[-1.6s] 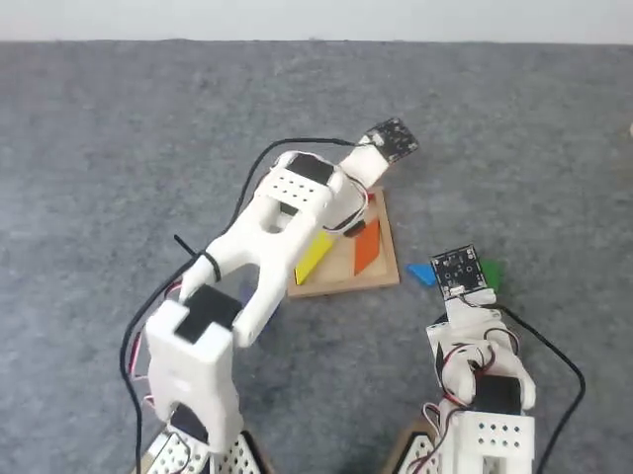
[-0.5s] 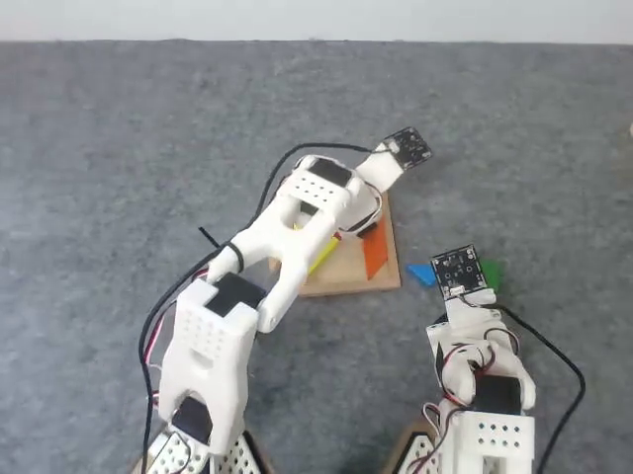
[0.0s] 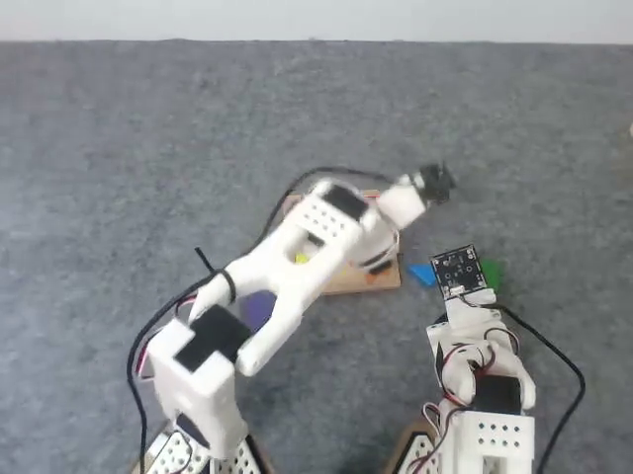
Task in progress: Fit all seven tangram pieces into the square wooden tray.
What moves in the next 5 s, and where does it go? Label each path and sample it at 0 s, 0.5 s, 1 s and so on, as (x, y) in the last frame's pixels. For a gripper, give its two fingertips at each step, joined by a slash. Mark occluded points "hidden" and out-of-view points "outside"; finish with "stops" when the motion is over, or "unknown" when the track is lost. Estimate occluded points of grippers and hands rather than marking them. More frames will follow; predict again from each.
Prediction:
orange parallelogram: (375, 253) (370, 246) (366, 239) (364, 235) (365, 233) hidden hidden (371, 227) stops
left gripper: (366, 260)/(375, 266) (366, 254)/(374, 260) (365, 248)/(374, 254) (363, 241)/(372, 247) (344, 257)/(353, 263) (343, 258)/(352, 264) (357, 244)/(366, 250) (338, 236)/(347, 241) (299, 239)/(309, 244) (228, 269)/(238, 271) (218, 271)/(229, 272)

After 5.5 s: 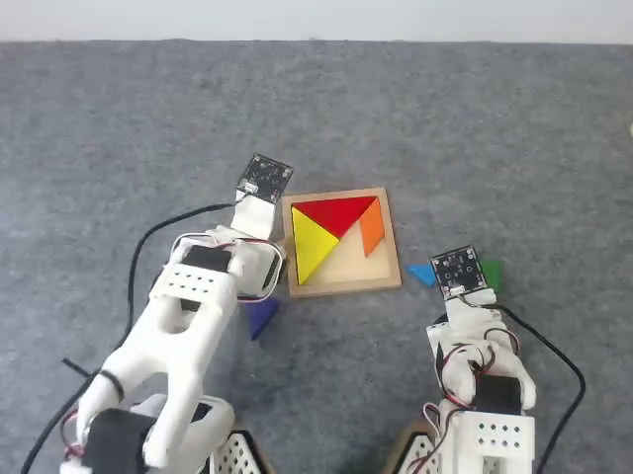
square wooden tray: (340, 242) (330, 245) (320, 248) stops
large red triangle: (336, 212) (332, 216) (327, 219) (325, 220) (324, 221) (326, 221) (326, 220) (326, 220) (326, 220) (326, 220) hidden
large yellow triangle: (311, 244) (303, 244) (296, 245) stops
orange parallelogram: (371, 227) (363, 234) (356, 241) (352, 244) (349, 247) (352, 246) (353, 245) (353, 245) (353, 245) (353, 245) hidden
small tan triangle: (277, 255) (268, 257) (258, 260) (253, 258) (247, 256) (248, 251) (248, 248) hidden hidden (326, 251) (330, 254)
left gripper: (245, 280)/(265, 288) (243, 269)/(266, 277) (240, 258)/(267, 267) (237, 256)/(264, 266) (229, 254)/(252, 262) (236, 253)/(256, 252) (240, 249)/(257, 244) (237, 241)/(254, 240) (296, 242)/(313, 246) (319, 247)/(335, 255) (323, 249)/(338, 258)

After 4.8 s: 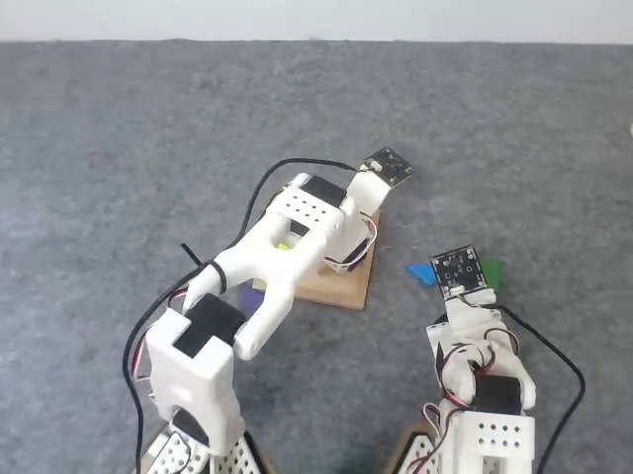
left gripper: (323, 252)/(339, 262) (321, 245)/(337, 253) (318, 238)/(334, 246) (320, 239)/(337, 248) (283, 241)/(302, 250) (221, 266)/(246, 274) (222, 293)/(246, 302) (220, 273)/(245, 279) (199, 258)/(225, 260) (169, 256)/(195, 252) (170, 256)/(195, 252)
right gripper: (451, 328)/(465, 326) (451, 328)/(465, 326) (451, 328)/(465, 326) (451, 328)/(465, 326) (451, 328)/(465, 326) (451, 328)/(465, 326) (451, 328)/(465, 326) (458, 330)/(471, 327) (463, 313)/(484, 309) (466, 280)/(500, 276) (468, 277)/(503, 275)

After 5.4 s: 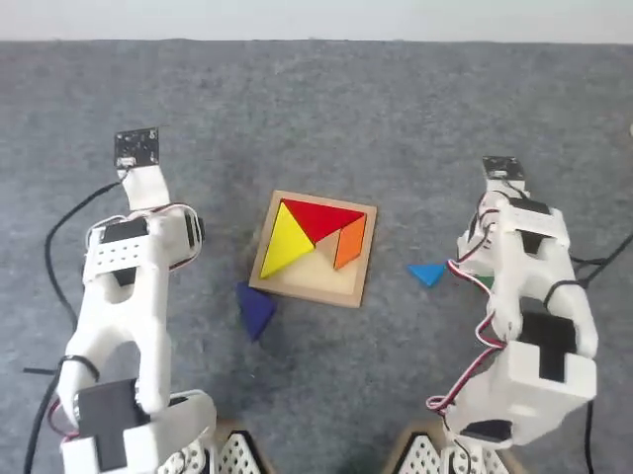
green square: (486, 276) (487, 273) hidden hidden (315, 276) hidden hidden hidden hidden hidden (314, 268)
left gripper: (170, 257)/(196, 253) (170, 257)/(196, 253) (170, 257)/(196, 253) (164, 258)/(190, 253) (154, 259)/(180, 254) stops
right gripper: (470, 275)/(505, 274) (471, 272)/(503, 271) (397, 288)/(418, 271) (335, 295)/(350, 267) (305, 283)/(322, 257) (300, 276)/(320, 251) (301, 279)/(321, 254) (300, 281)/(321, 256) (299, 281)/(322, 255) (304, 277)/(326, 252) (324, 260)/(341, 242)

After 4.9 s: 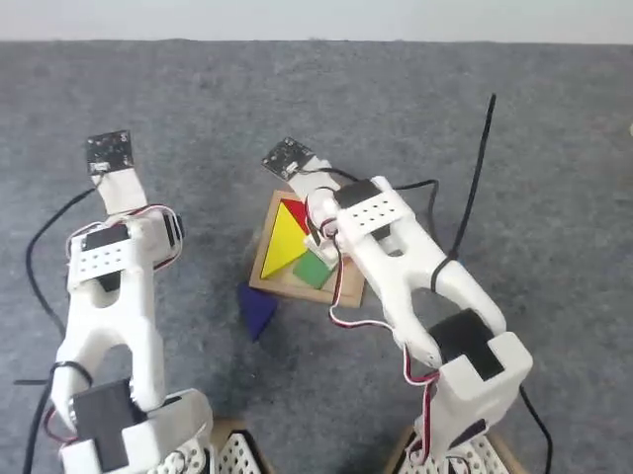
small light blue triangle: hidden hidden hidden (427, 273) hidden hidden hidden (407, 228) (404, 227) (399, 226) (395, 225)
left gripper: (152, 260)/(178, 254) (152, 260)/(178, 254) (152, 260)/(178, 254) (157, 259)/(183, 254) (157, 259)/(183, 254) (157, 259)/(183, 254) (157, 259)/(183, 254) (157, 259)/(183, 254) (159, 258)/(185, 254) (163, 258)/(188, 253) (166, 257)/(192, 253)
right gripper: (324, 258)/(342, 239) (320, 272)/(338, 253) (322, 265)/(340, 246) (428, 263)/(454, 256) (414, 273)/(443, 264) (408, 264)/(435, 256) (406, 243)/(430, 236) (404, 235)/(424, 223) (402, 236)/(418, 219) (401, 237)/(415, 217) (400, 238)/(411, 215)

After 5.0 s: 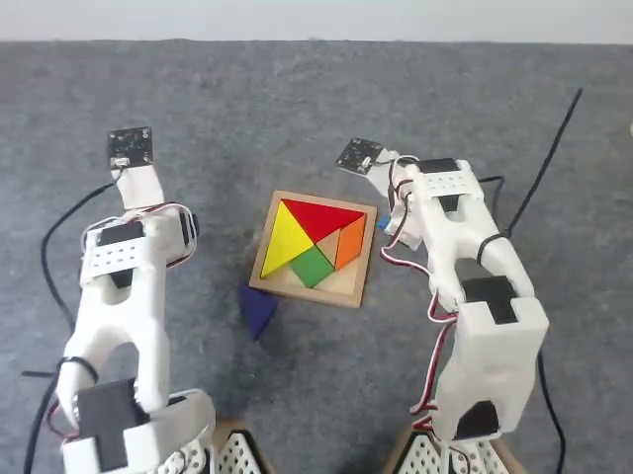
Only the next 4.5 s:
left gripper: (166, 257)/(192, 253) (166, 257)/(192, 253) (166, 257)/(192, 253) (166, 257)/(192, 253) (167, 258)/(192, 254) (167, 259)/(193, 255) (162, 259)/(187, 254) (121, 257)/(145, 248) (97, 256)/(121, 244) (97, 256)/(121, 244)
right gripper: (400, 238)/(411, 215) (401, 237)/(415, 215) (394, 236)/(405, 214) (389, 237)/(397, 217) (388, 238)/(398, 219) (370, 252)/(381, 233) (305, 288)/(314, 268) (286, 284)/(293, 264) (282, 284)/(288, 264) (278, 287)/(283, 267)

